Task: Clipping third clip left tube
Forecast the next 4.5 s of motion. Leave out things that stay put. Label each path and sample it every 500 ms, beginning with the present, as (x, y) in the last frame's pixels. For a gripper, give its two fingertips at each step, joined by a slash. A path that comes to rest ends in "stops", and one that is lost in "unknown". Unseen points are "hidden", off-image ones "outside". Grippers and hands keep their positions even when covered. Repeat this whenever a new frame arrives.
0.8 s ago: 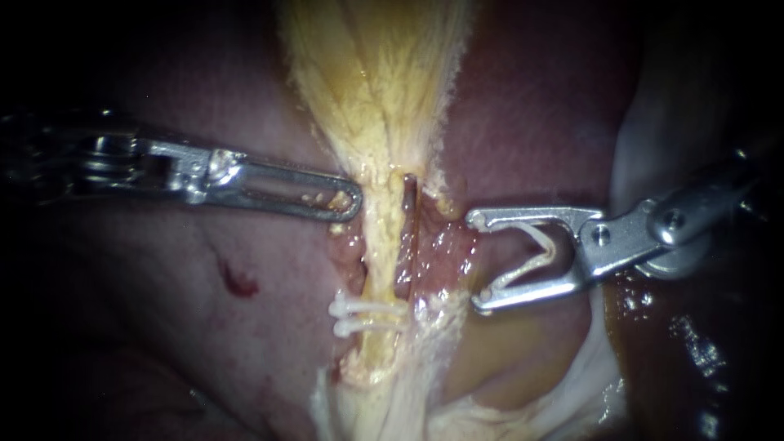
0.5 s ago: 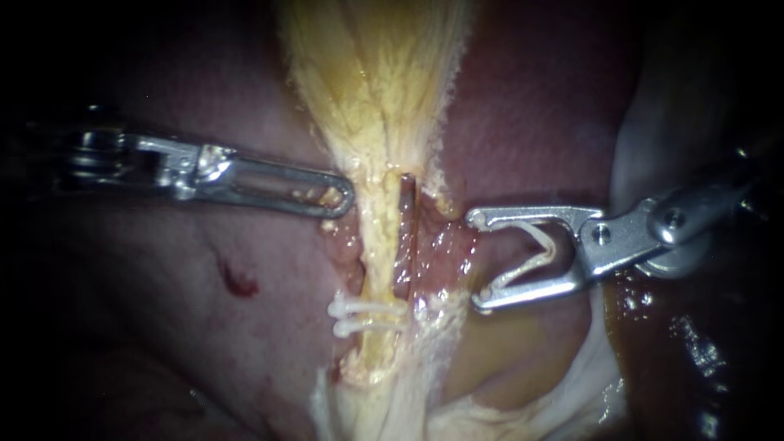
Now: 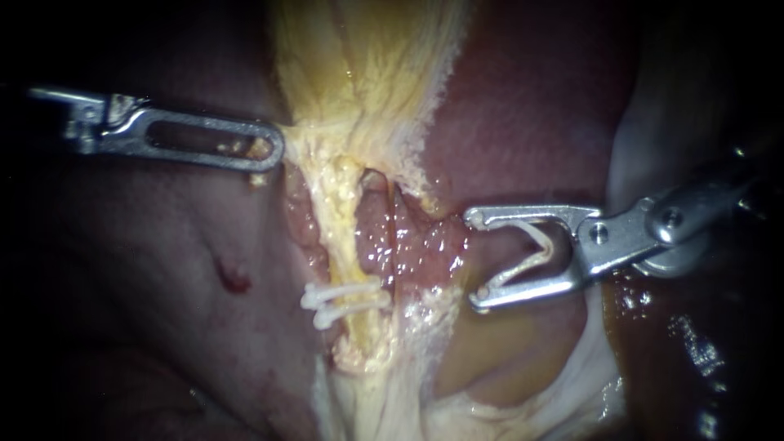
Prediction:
white polymer clip: (517, 260) (458, 262) (418, 265) (405, 269) (374, 278) (339, 298) (333, 288) (336, 266) (339, 251) (343, 235)
pale yellow duct: (345, 250) (349, 252) (350, 254) (349, 254) (348, 254) (336, 258) (336, 257) (344, 252) (353, 247) (359, 240)
left gripper: (283, 146)/(278, 152) (289, 151)/(284, 156) (293, 154)/(288, 159) stops
right gripper: (467, 217)/(472, 304) (411, 224)/(413, 306) (373, 231)/(373, 308) (364, 237)/(363, 309) (339, 244)/(333, 315) (293, 273)/(304, 342) (285, 264)/(299, 329) (286, 242)/(299, 302) (290, 227)/(297, 285) (296, 211)/(297, 265)

